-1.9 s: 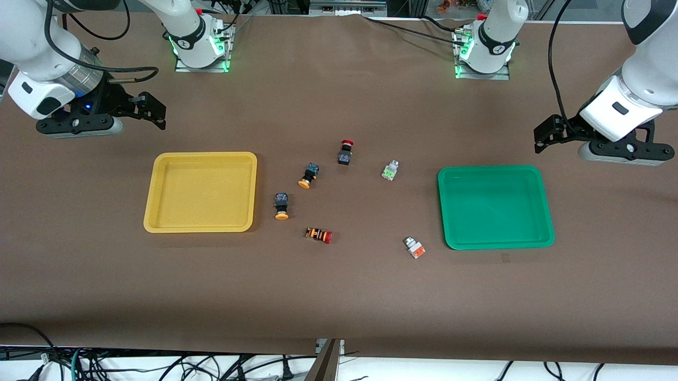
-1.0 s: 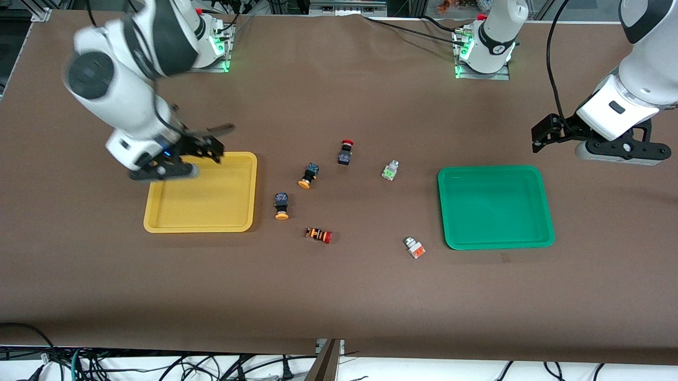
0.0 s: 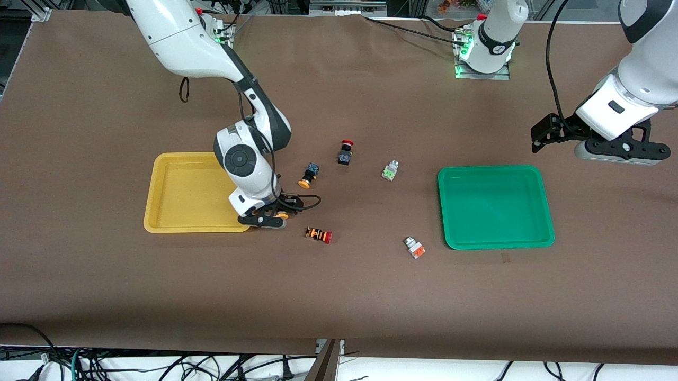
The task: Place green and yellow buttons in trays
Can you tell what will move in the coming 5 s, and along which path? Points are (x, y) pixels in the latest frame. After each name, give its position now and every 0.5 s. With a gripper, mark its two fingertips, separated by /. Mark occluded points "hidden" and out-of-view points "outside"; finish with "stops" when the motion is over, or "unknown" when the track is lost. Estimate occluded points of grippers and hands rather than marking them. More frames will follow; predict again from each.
black button with yellow cap: (281, 205) (278, 205) (249, 202) (220, 198) (199, 196) (199, 196) (199, 196) (199, 196) (199, 196) hidden hidden
black button with yellow cap: (308, 176) (308, 176) (308, 176) (308, 176) (308, 176) (308, 176) (308, 176) (292, 179) (257, 187) (230, 190) (227, 190)
robot's left gripper: (535, 149)/(577, 153) (533, 149)/(575, 153) (530, 148)/(573, 152) (498, 146)/(538, 150) (438, 194)/(471, 199) (428, 225)/(455, 212) (398, 252)/(418, 233) (404, 254)/(423, 239) (411, 252)/(420, 245) (431, 234)/(443, 228) (469, 206)/(482, 204)
robot's right gripper: (267, 209)/(294, 211) (275, 206)/(289, 207) (249, 204)/(261, 204) (193, 192)/(208, 191) (196, 191)/(223, 191) (272, 175)/(296, 184) (294, 176)/(316, 186) (300, 181)/(309, 185) (243, 195)/(253, 195) (216, 195)/(230, 195) (205, 193)/(236, 193)

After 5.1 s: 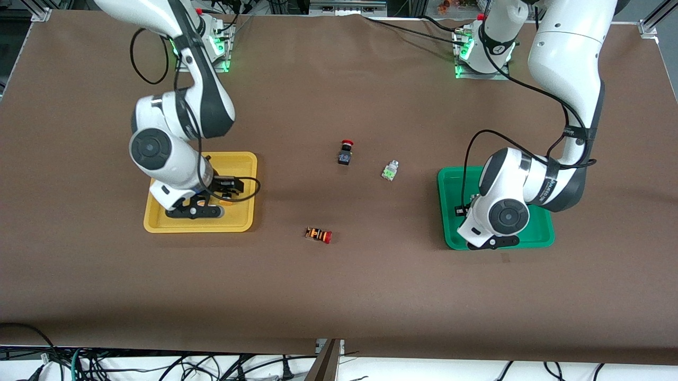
white and green button: (390, 169) (390, 169) (390, 169) hidden hidden hidden hidden (494, 206) stops
robot's left gripper: (468, 207)/(482, 205) (455, 201)/(480, 202) (404, 175)/(433, 178) (378, 166)/(404, 174) (384, 169)/(396, 173) (433, 175)/(445, 181) (501, 200)/(512, 206) (499, 196)/(526, 212) (548, 177)/(588, 194) (564, 172)/(609, 182) (573, 154)/(619, 159)
robot's right gripper: (204, 191)/(235, 191) (159, 145)/(196, 144) (115, 124)/(153, 122) (116, 125)/(155, 123) (108, 127)/(149, 125) (115, 132)/(155, 129) (117, 133)/(157, 129) (117, 133)/(157, 130) stops

